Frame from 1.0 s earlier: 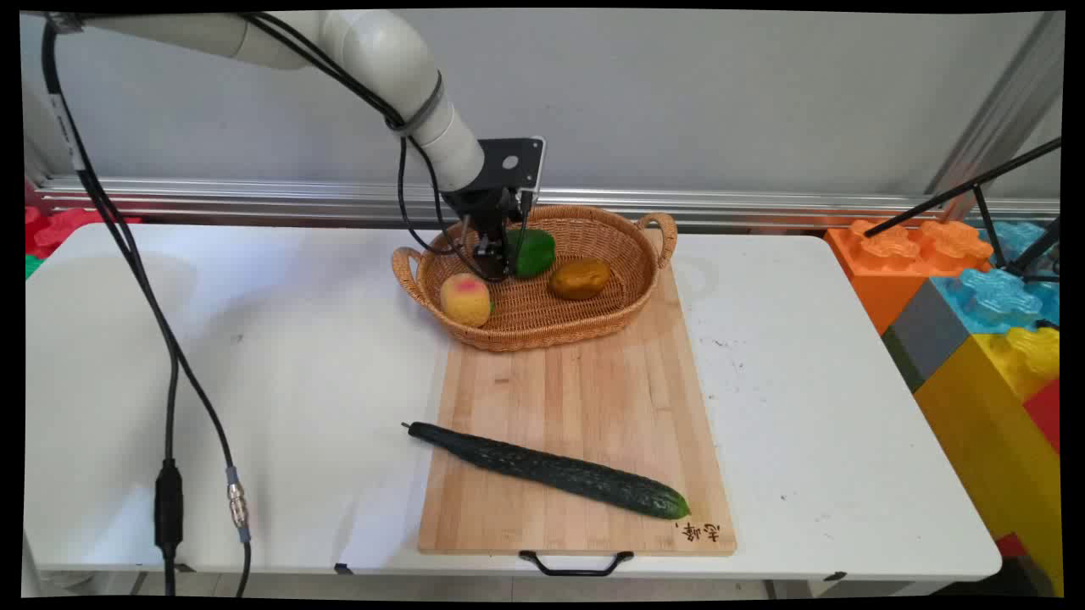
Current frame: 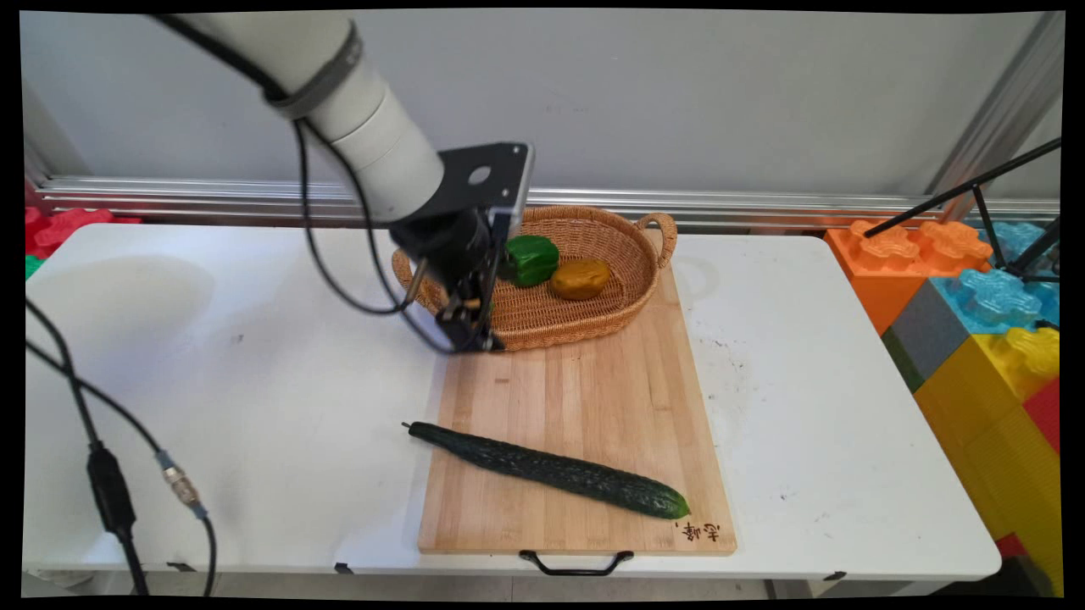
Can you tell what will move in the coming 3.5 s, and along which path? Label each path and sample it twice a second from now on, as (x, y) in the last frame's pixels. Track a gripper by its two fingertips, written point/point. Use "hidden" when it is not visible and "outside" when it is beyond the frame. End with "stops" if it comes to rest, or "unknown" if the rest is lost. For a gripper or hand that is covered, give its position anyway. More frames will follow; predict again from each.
long green cucumber: (549, 471) (549, 471) (549, 471) (549, 471) (549, 471) (549, 469) (546, 419) (537, 302)
robot gripper: (480, 351)/(492, 297) (487, 431)/(502, 368) (498, 469)/(513, 404) (511, 487)/(524, 422) (524, 505)/(536, 441) (519, 500)/(530, 446) (514, 447)/(524, 401) (512, 327)/(519, 288)

